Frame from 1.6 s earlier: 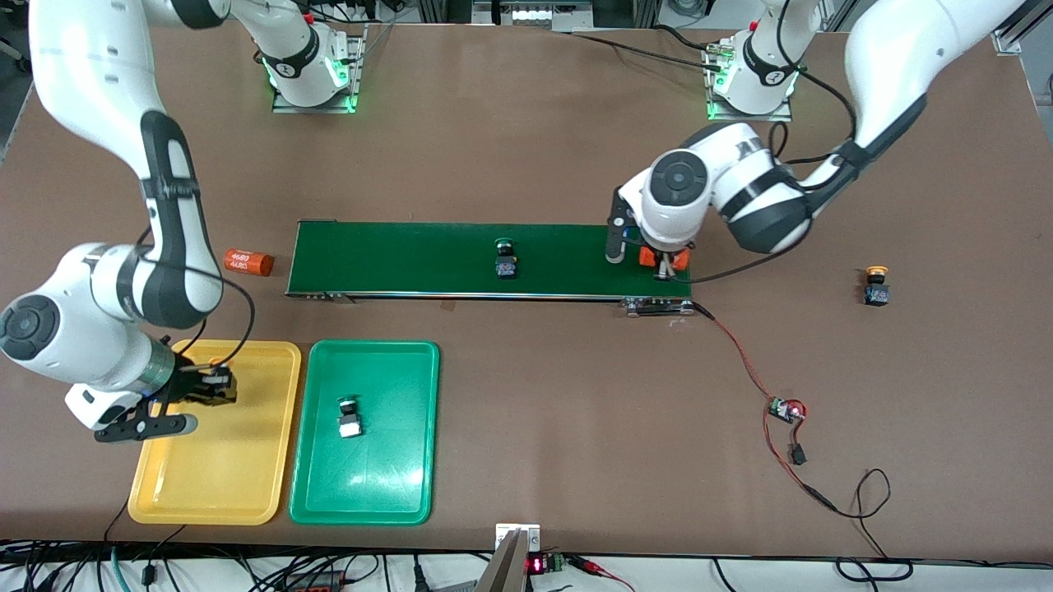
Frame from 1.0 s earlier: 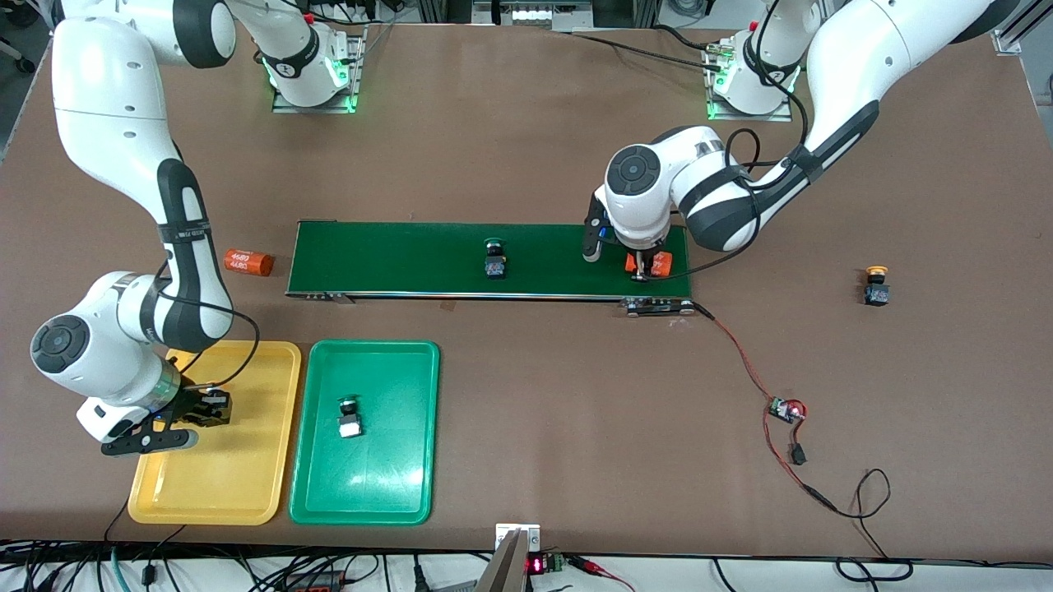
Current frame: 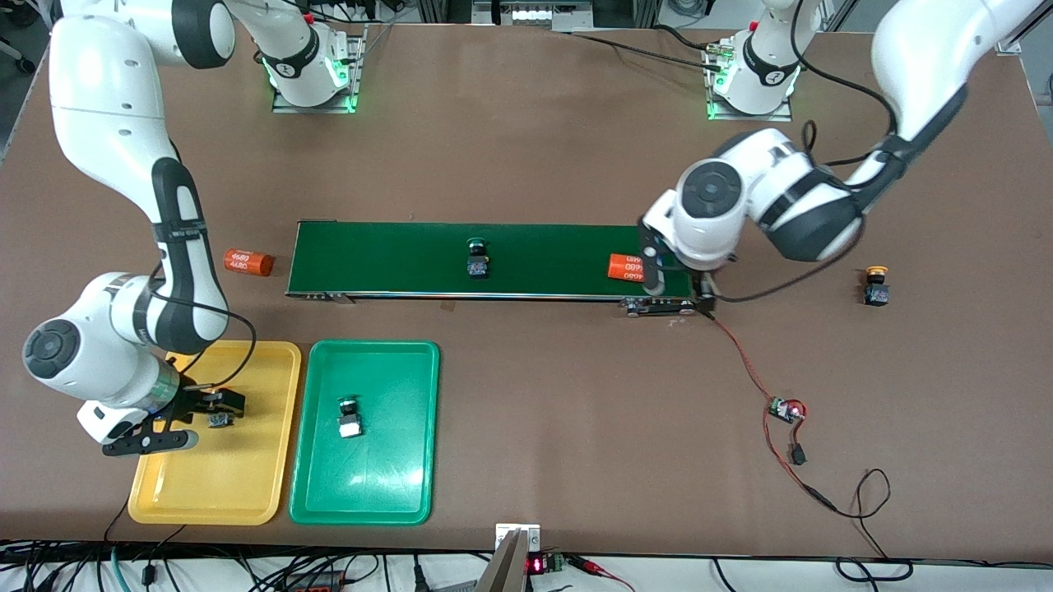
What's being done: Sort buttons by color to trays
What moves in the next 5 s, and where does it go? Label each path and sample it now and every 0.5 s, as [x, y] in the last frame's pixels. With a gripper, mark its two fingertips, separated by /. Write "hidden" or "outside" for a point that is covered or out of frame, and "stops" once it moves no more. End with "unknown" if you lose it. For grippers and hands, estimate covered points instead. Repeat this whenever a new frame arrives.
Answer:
green push button: [477, 258] [467, 258] [458, 258] [448, 258] [439, 258] [429, 258] [420, 258] [412, 257] [403, 257] [393, 261] [382, 268]
yellow push button: [877, 286] [877, 286] [877, 286] [877, 286] [877, 286] [877, 286] [877, 286] [877, 286] [877, 286] [863, 285] [841, 284]
orange cylinder: [630, 268] [620, 268] [611, 267] [601, 266] [592, 266] [582, 266] [572, 266] [562, 266] [553, 266] [544, 262] [536, 255]
robot's left gripper: [696, 254]/[703, 300] [751, 278]/[776, 319] [822, 313]/[859, 354] [826, 298]/[870, 330] [853, 290]/[900, 305] [848, 286]/[890, 295] [862, 291]/[906, 299] [861, 286]/[903, 293] [855, 283]/[895, 290] [854, 288]/[873, 291] [828, 285]/[848, 290]
robot's right gripper: [191, 417]/[238, 411] [177, 371]/[227, 365] [168, 306]/[222, 304] [195, 240]/[247, 241] [188, 215]/[239, 217] [239, 226]/[289, 229] [339, 241]/[386, 247] [369, 250]/[415, 253] [373, 255]/[416, 259] [381, 265]/[402, 266] [365, 283]/[384, 283]

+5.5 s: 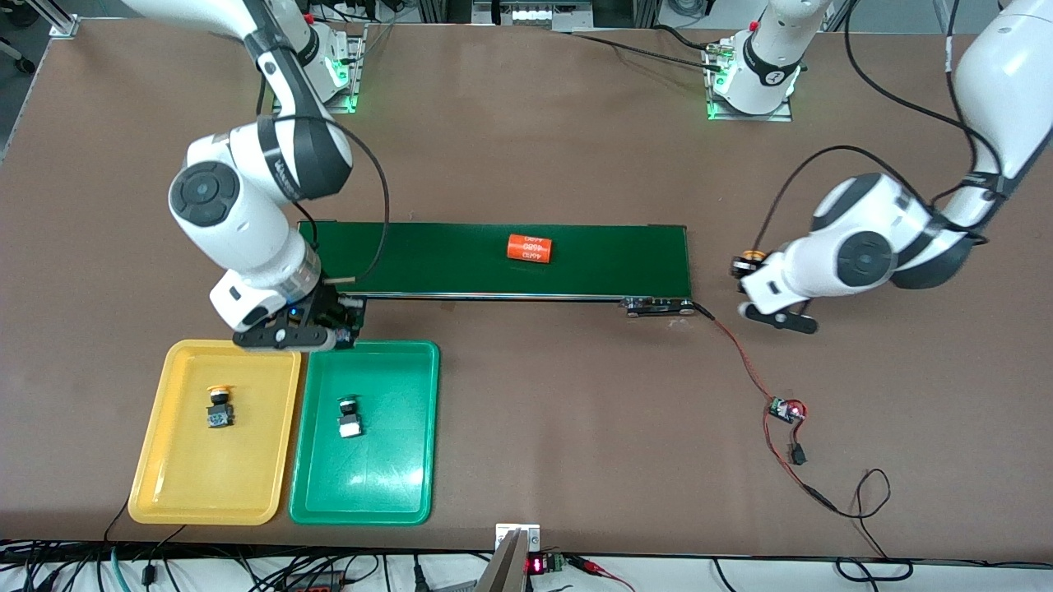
green push button: [347, 316] [372, 387] [372, 406] stops
yellow push button: [750, 270] hidden hidden hidden hidden [640, 271] [633, 270] [624, 270] [615, 270] [607, 270] [597, 270]
orange cylinder: [528, 248] [518, 255] [507, 258] [497, 257] [488, 257] [479, 257] [470, 257] [462, 257] [453, 257] [444, 257] [435, 257]
robot's left gripper: [738, 274]/[757, 278] [641, 261]/[662, 264] [641, 270]/[662, 273] [645, 274]/[665, 277] [637, 273]/[672, 277] [646, 301]/[694, 304] [689, 334]/[738, 330] [714, 349]/[767, 346] [720, 338]/[774, 335] [851, 336]/[911, 330] [907, 288]/[970, 284]
robot's right gripper: [331, 335]/[354, 335] [357, 405]/[377, 404] [351, 418]/[375, 416] [335, 407]/[381, 404] [309, 355]/[359, 354] [290, 296]/[339, 297] [321, 250]/[367, 254] [364, 241]/[410, 245] stops

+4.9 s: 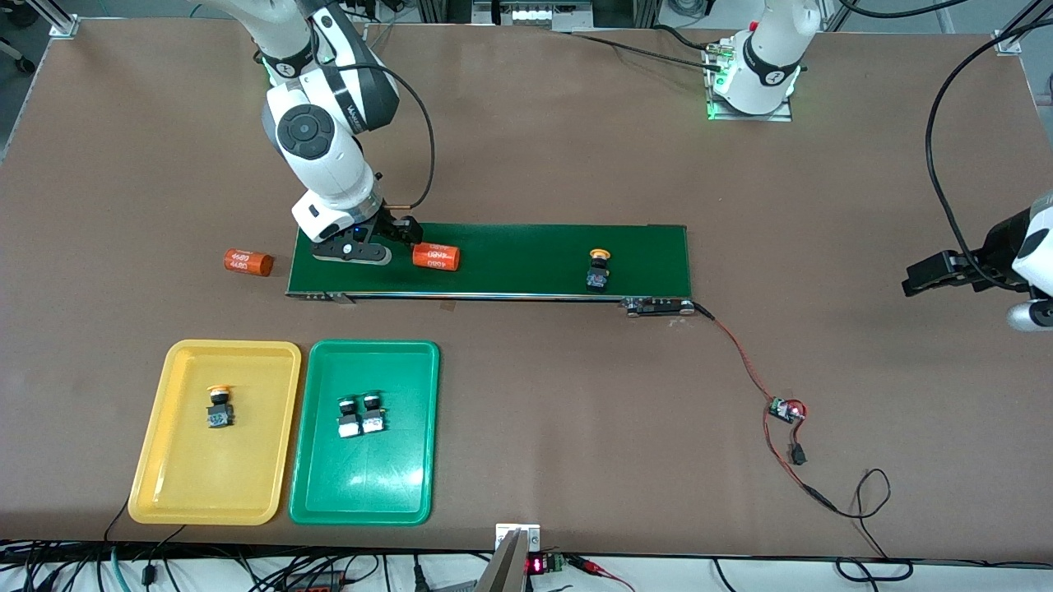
yellow push button: [599, 270] [589, 270] [580, 270] [571, 270] [561, 270] [552, 269] [543, 268] [534, 268] [525, 268] [515, 268] [505, 268]
orange cylinder: [436, 257] [427, 257] [417, 257] [409, 257] [400, 257] [391, 257] [382, 256] [373, 255] [363, 255] [353, 255] [343, 255]
robot's left gripper: [906, 291]/[969, 287] [916, 268]/[981, 262] [911, 260]/[975, 255] [926, 256]/[991, 251] stops
robot's right gripper: [364, 244]/[409, 248] [365, 246]/[410, 250] [366, 248]/[411, 252] [366, 248]/[411, 252] [366, 249]/[411, 253] [366, 249]/[411, 253] [367, 250]/[412, 254] [367, 250]/[412, 254] [368, 251]/[413, 256] [377, 255]/[422, 259] [407, 265]/[452, 269]

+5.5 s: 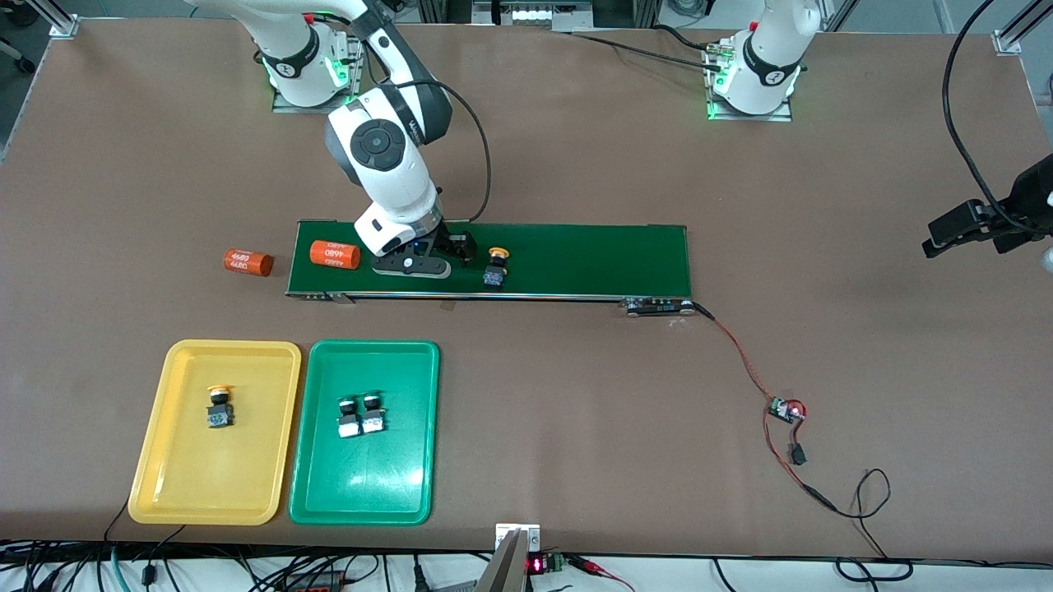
yellow push button: [495, 268] [486, 268] [478, 268] [468, 266] [459, 266] [450, 266] [444, 266] [412, 281] [292, 331] [238, 379] [240, 397]
orange cylinder: [334, 255] [325, 253] [315, 253] [306, 253] [298, 253] [288, 250] [283, 240] hidden [303, 220] stops
robot's right gripper: [417, 260]/[462, 264] [417, 261]/[461, 265] [416, 261]/[461, 265] [416, 261]/[460, 265] [416, 261]/[460, 266] [416, 265]/[459, 270] [417, 271]/[455, 276] [417, 285]/[436, 288] [274, 345]/[296, 344] [219, 388]/[240, 387] [232, 407]/[251, 405]

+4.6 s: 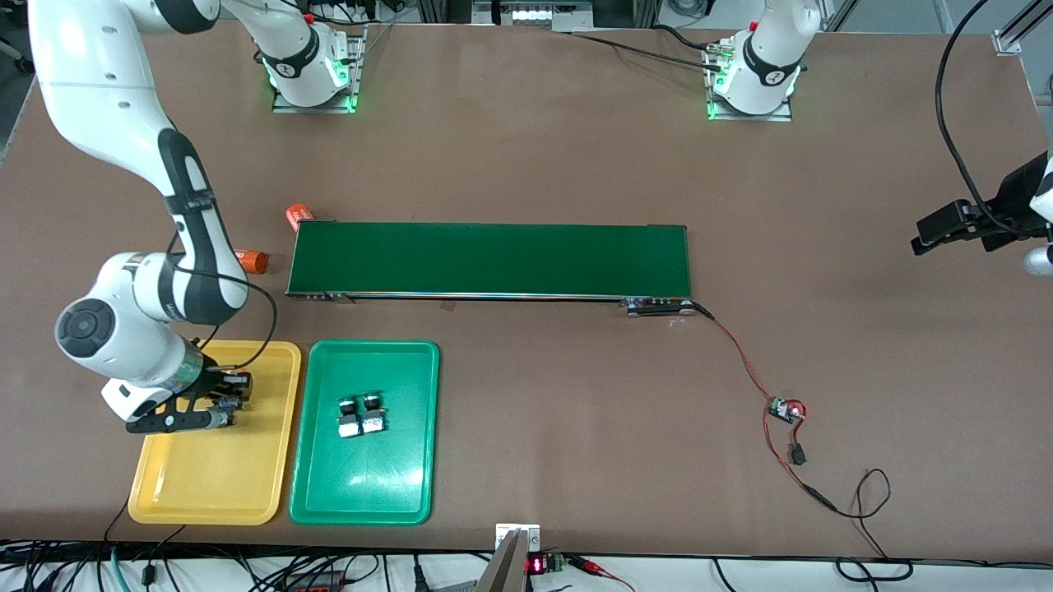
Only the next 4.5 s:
robot's left gripper: [915, 249]/[980, 246] [914, 249]/[979, 246] [892, 246]/[959, 247] [885, 238]/[952, 240] [896, 233]/[963, 233] stops
robot's right gripper: [223, 397]/[244, 396] [228, 408]/[253, 407] [195, 385]/[244, 381] [116, 281]/[175, 278] [84, 193]/[146, 191] [91, 201]/[153, 200] [88, 200]/[150, 200] [98, 205]/[158, 205] [108, 213]/[167, 213] [124, 215]/[183, 213]

